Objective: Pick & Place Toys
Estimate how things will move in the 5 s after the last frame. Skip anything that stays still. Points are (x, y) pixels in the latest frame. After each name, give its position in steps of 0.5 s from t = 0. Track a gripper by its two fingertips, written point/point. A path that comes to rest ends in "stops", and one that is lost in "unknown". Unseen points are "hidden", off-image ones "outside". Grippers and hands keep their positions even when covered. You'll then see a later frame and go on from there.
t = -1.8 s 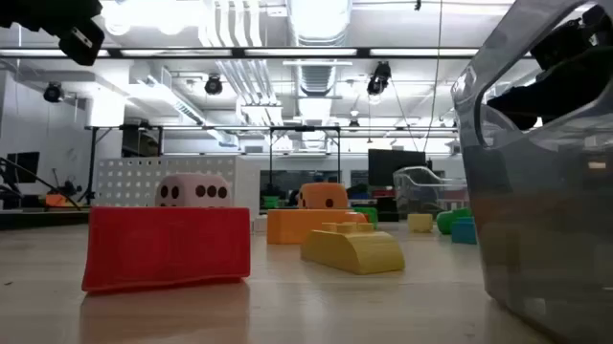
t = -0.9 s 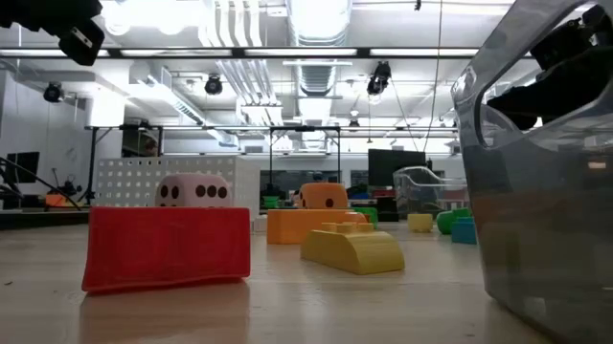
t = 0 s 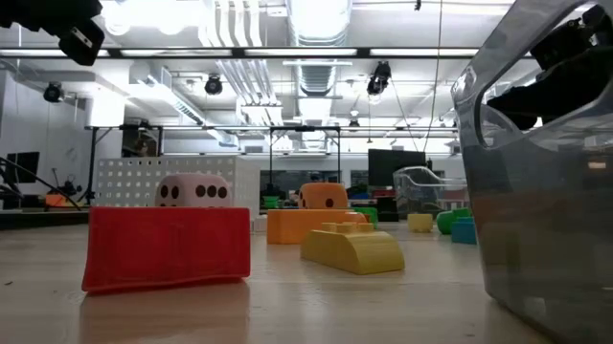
robot's left gripper: (103, 11)/(102, 10) (103, 10)/(102, 9) (104, 10)/(103, 9) (105, 7)/(104, 6) outside (154, 43)/(153, 42) (177, 96)/(177, 95) (180, 104)/(180, 103) (201, 96)/(198, 83) (202, 96)/(200, 82) (200, 108)/(197, 95)
robot's right gripper: (487, 108)/(466, 117) (487, 108)/(466, 117) (487, 108)/(466, 117) (487, 108)/(466, 117) (487, 107)/(466, 117) (475, 52)/(461, 78) (470, 64)/(458, 89) (459, 83)/(449, 104) (440, 139)/(434, 142) (455, 181)/(435, 174) (483, 192)/(446, 185)

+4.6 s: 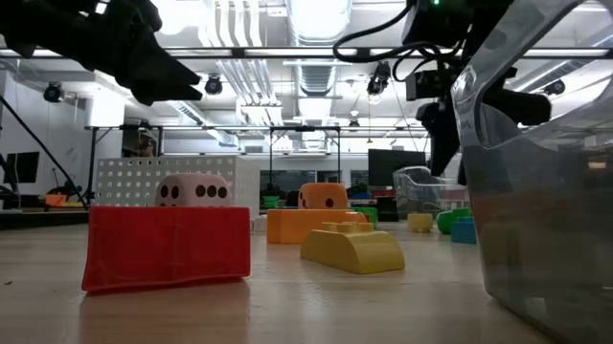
long green toy block: (460, 222) (460, 222) (460, 222) (448, 217) (449, 206) (417, 131) (364, 90) (324, 73) (311, 75) (299, 76) (296, 78)
robot's left gripper: (202, 97)/(199, 83) (201, 106)/(198, 93) (202, 104)/(199, 91) (202, 104)/(199, 91) (202, 104)/(199, 91) (206, 94)/(203, 79) (206, 84)/(203, 67) (237, 72)/(235, 49) (274, 77)/(275, 56) (313, 68)/(313, 45) (311, 53)/(310, 42)
robot's right gripper: (465, 182)/(438, 175) (481, 198)/(445, 190) (480, 231)/(443, 222) (468, 226)/(455, 223) (478, 215)/(478, 215) (418, 152)/(417, 152) (352, 80)/(351, 80) (293, 103)/(293, 103) (284, 98)/(284, 98) stops

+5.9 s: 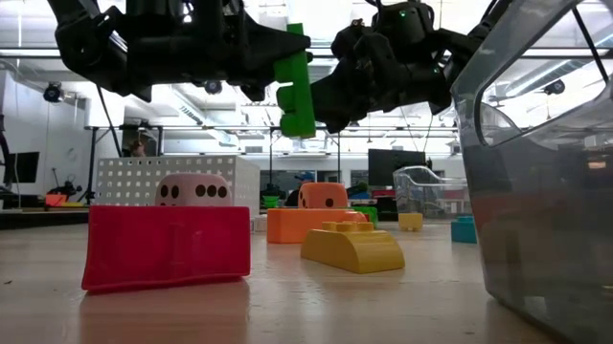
long green toy block: (296, 81) (275, 76) (253, 88) (246, 109) (232, 123) (222, 133) (220, 135) (220, 135) (216, 142) (215, 156) hidden
robot's left gripper: (311, 54)/(309, 44) (293, 45)/(289, 34) (266, 66)/(264, 58) (261, 93)/(264, 89) (242, 103)/(248, 101) (229, 125)/(236, 124) (228, 126)/(236, 125) (228, 127)/(236, 126) (226, 133)/(234, 133) stops
robot's right gripper: (288, 100)/(285, 109) (304, 107)/(295, 122) (377, 64)/(357, 82) (440, 62)/(414, 82) (438, 68)/(413, 87) stops

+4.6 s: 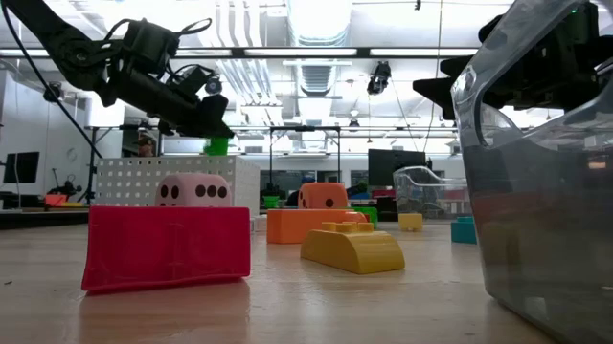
short green toy block: (363, 218) (363, 218) (363, 218) (363, 218) (363, 218) (362, 214) (361, 208) (360, 202) (337, 166) (299, 111) (284, 87)
robot's left gripper: (224, 137)/(234, 137) (231, 129)/(241, 127) (255, 101)/(259, 96) (263, 80)/(260, 69) (256, 84)/(250, 72) (253, 91)/(247, 81) (253, 93)/(248, 83) (253, 95)/(248, 85) (253, 93)/(249, 84) (266, 78)/(261, 66) (281, 75)/(276, 62)
robot's right gripper: (436, 69)/(411, 88) (436, 70)/(411, 88) (433, 79)/(411, 96) (409, 103)/(394, 118) (352, 173)/(353, 178) (360, 210)/(363, 211) (362, 217)/(364, 215) (364, 216)/(365, 216) (326, 175)/(326, 175) (281, 111)/(281, 111) (274, 100)/(274, 101)

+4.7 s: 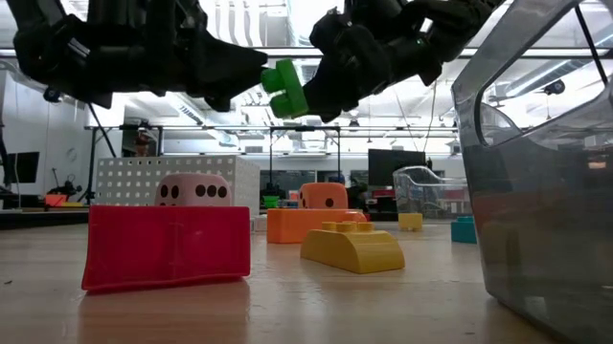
short green toy block: (284, 89) (283, 86) (282, 82) (281, 85) (266, 85) (246, 89) (228, 108) (216, 134) (214, 145) hidden hidden
robot's left gripper: (273, 73)/(267, 60) (292, 72)/(288, 59) (298, 72)/(296, 63) (297, 78)/(295, 70) (289, 82)/(286, 74) (256, 77)/(254, 70) (235, 114)/(241, 111) (222, 133)/(230, 131) (215, 141)/(232, 136) (241, 115)/(249, 100) (252, 100)/(251, 80)
robot's right gripper: (278, 107)/(278, 108) (273, 98)/(273, 98) (274, 99)/(274, 100) (278, 109)/(278, 116) (292, 109)/(289, 122) (358, 85)/(345, 102) (404, 82)/(385, 101) (402, 87)/(383, 105) (402, 87)/(383, 105) (401, 98)/(384, 115) (390, 143)/(384, 151)

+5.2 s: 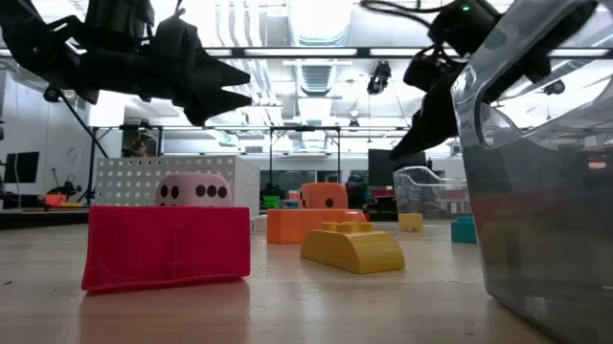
small yellow toy block: (410, 222) (410, 222) (410, 222) (411, 221) (412, 221) (412, 221) (412, 221) (407, 216) (400, 211) (394, 205) (330, 141)
robot's left gripper: (252, 102)/(250, 81) (251, 106)/(249, 86) (250, 110)/(248, 91) (249, 113)/(248, 95) stops
robot's right gripper: (396, 155)/(393, 160) (414, 191)/(412, 190) (408, 232)/(403, 225) (409, 216)/(407, 214) (406, 209)/(406, 209) (410, 200)/(410, 200) (417, 208)/(411, 204) (421, 229)/(414, 221) (414, 226)/(412, 224) (394, 209)/(393, 207) (318, 134)/(317, 139)

